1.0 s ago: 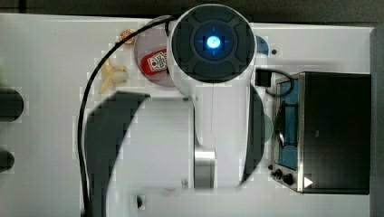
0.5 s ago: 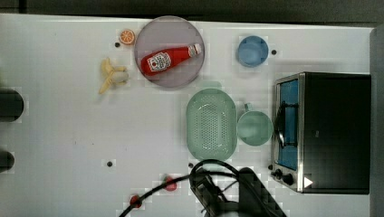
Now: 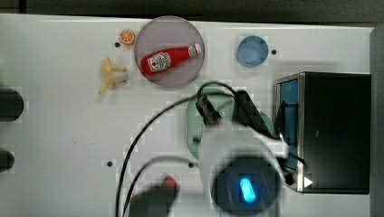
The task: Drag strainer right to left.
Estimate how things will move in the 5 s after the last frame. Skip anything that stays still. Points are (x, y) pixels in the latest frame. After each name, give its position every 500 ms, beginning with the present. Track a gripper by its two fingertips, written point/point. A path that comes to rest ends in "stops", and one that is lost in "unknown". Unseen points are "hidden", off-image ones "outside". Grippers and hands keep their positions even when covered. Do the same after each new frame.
green oval strainer: (211, 125) (211, 125) (211, 125) (204, 125) (191, 127) (170, 128) (150, 130) (130, 132) (115, 126) (102, 125) (90, 124)
gripper: (228, 146)/(209, 112) (205, 155)/(200, 129) (205, 146)/(203, 123) (194, 146)/(192, 123) (177, 144)/(175, 121) (159, 144)/(159, 121) (131, 151)/(131, 127) (110, 149)/(111, 125) (95, 140)/(97, 116) (82, 139)/(83, 115) (76, 142)/(76, 119)

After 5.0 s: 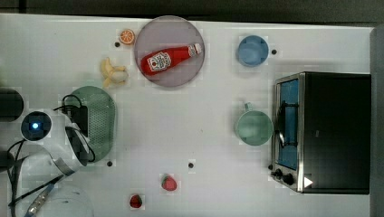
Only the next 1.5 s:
gripper: (77, 142)/(77, 119) (78, 146)/(79, 122) (98, 129)/(90, 99) (194, 119)/(173, 81)

